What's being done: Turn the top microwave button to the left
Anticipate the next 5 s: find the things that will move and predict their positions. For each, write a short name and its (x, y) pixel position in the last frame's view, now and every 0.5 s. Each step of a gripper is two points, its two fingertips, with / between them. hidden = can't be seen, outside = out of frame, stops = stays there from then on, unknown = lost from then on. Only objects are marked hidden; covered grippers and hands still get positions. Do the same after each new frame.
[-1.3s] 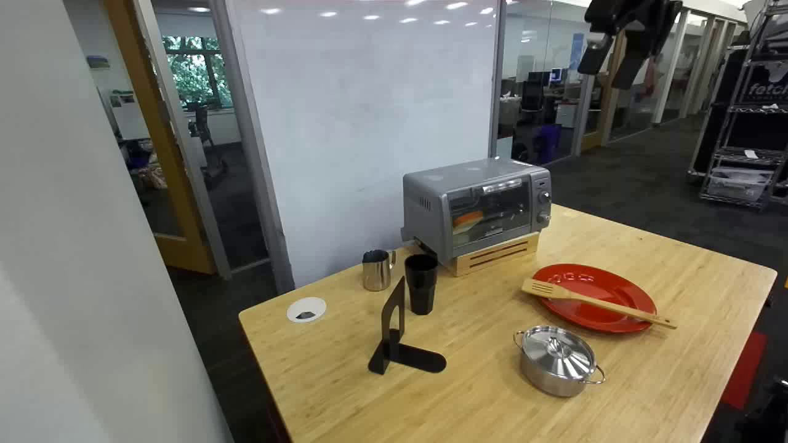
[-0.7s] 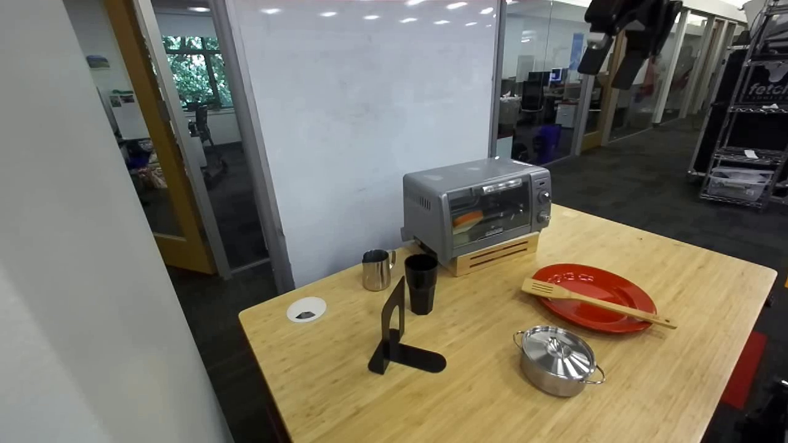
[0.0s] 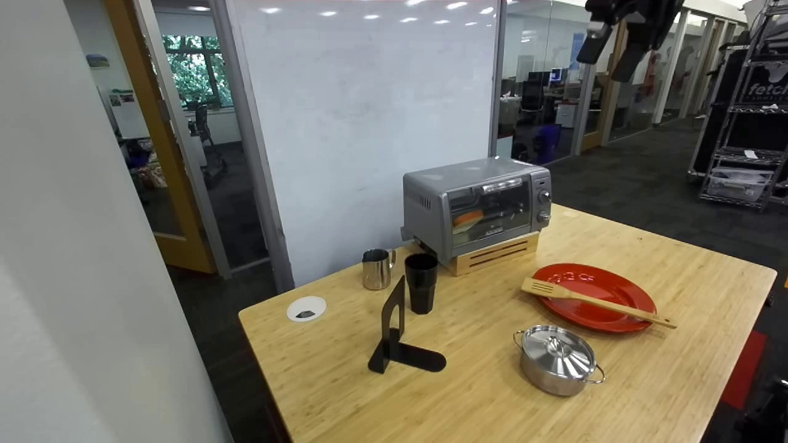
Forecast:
gripper: (618, 82)/(587, 65) (635, 59)/(607, 26) (652, 117)/(625, 84) (641, 163)/(619, 129) (635, 183)/(616, 149) (611, 195)/(594, 163) (609, 198)/(591, 166) (608, 199)/(595, 165) (604, 216)/(601, 183) (577, 217)/(582, 186) (567, 199)/(577, 172)

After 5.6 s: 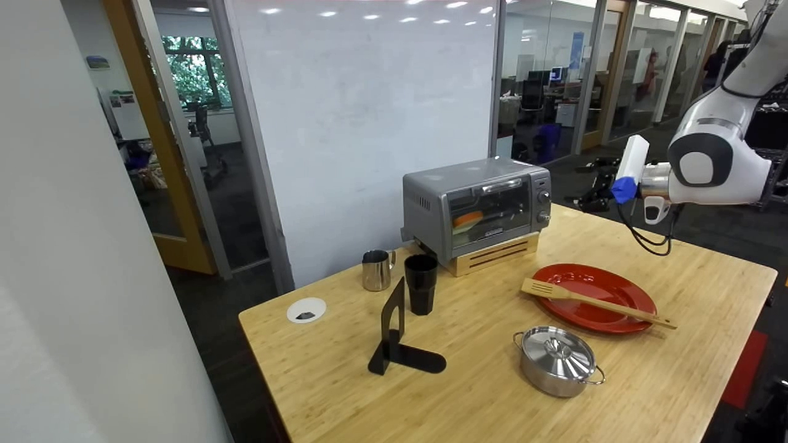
gripper: (566, 198)/(577, 171) (566, 199)/(576, 171) (552, 210)/(564, 185) (548, 212)/(560, 189) (548, 212)/(560, 189) (548, 212)/(560, 189) (548, 212)/(560, 189) (548, 212)/(560, 189) (547, 213)/(558, 189) stops

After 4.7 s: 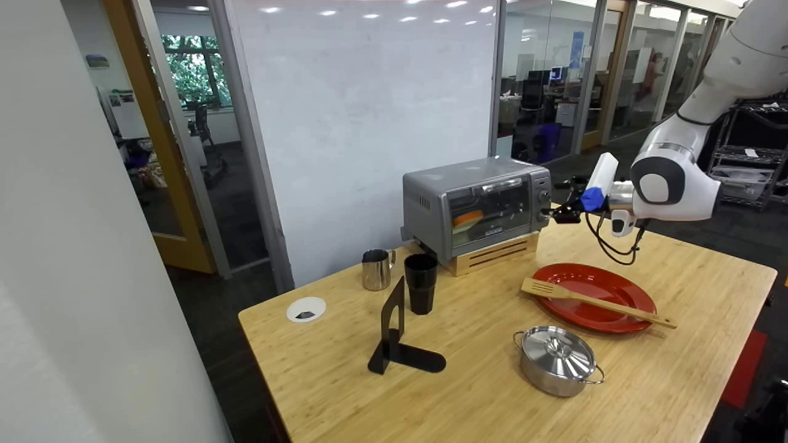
gripper: (543, 211)/(555, 188) (541, 207)/(553, 185) (541, 201)/(547, 190) (543, 197)/(547, 191) (544, 198)/(546, 190) (545, 198)/(545, 190) (541, 202)/(541, 194) stops

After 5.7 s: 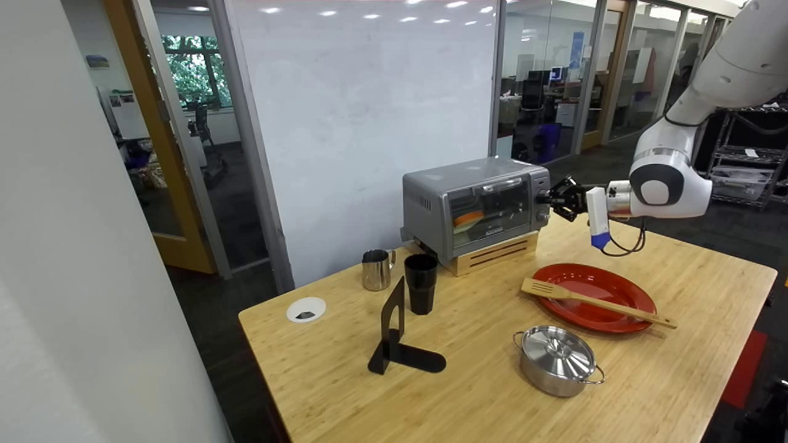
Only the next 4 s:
gripper: (539, 200)/(538, 197) (539, 201)/(538, 198) (550, 227)/(545, 215) (564, 233)/(551, 205) (588, 221)/(571, 188) (624, 224)/(601, 188) (678, 254)/(637, 219) (716, 239)/(666, 206) (718, 232)/(669, 199)

